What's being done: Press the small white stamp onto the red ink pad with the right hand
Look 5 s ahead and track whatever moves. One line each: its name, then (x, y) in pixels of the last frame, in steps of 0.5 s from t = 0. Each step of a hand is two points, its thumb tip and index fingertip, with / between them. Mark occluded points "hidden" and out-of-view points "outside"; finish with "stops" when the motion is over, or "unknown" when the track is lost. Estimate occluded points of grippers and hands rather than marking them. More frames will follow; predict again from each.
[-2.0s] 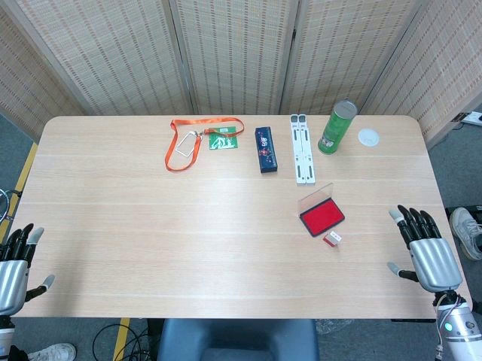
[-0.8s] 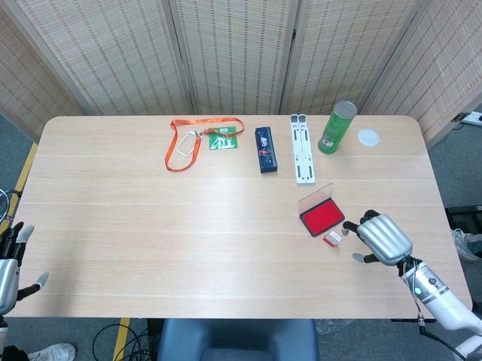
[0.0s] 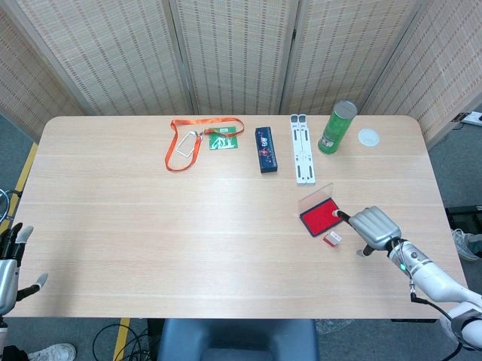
small white stamp with red base: (332, 239) (332, 239) (332, 239) (332, 239) (332, 239) (332, 239) (332, 239) (332, 239) (332, 239) (332, 236) (337, 227)
left robot hand: (46, 275)/(32, 227) (43, 275)/(28, 228) (42, 278)/(26, 231) stops
right robot hand: (359, 253)/(334, 214) (350, 248)/(327, 219) (346, 247)/(322, 222) (345, 248)/(320, 225) (344, 248)/(320, 228) (346, 247)/(323, 228) (345, 245)/(324, 228) (344, 245)/(325, 230) (343, 244)/(326, 231) (343, 242)/(327, 227) (346, 232)/(334, 217)

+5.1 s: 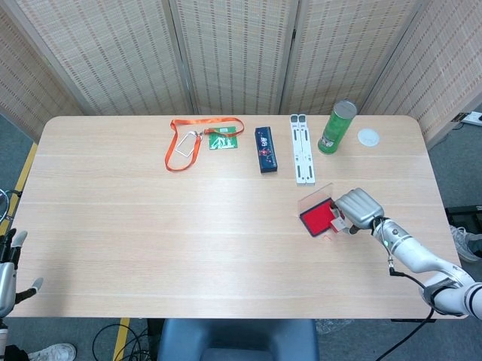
small white stamp with red base: (338, 225) (330, 219) (326, 218) (327, 218) (326, 222) (327, 235) (326, 247) (324, 249) (325, 250) stops
left robot hand: (41, 279)/(26, 232) (41, 279)/(24, 232) (39, 280)/(22, 232) (40, 280)/(23, 232) (40, 280)/(23, 232) (41, 279)/(24, 232) (41, 279)/(23, 232) (40, 279)/(22, 231) (39, 278)/(21, 231) (39, 278)/(20, 231) (36, 278)/(16, 231)
right robot hand: (347, 230)/(335, 215) (339, 224)/(327, 209) (335, 223)/(323, 208) (336, 223)/(325, 208) (336, 227)/(323, 212) (337, 240)/(322, 225) (337, 252)/(322, 238) (335, 254)/(320, 240) (336, 254)/(321, 241) (338, 255)/(317, 235) (341, 253)/(313, 219)

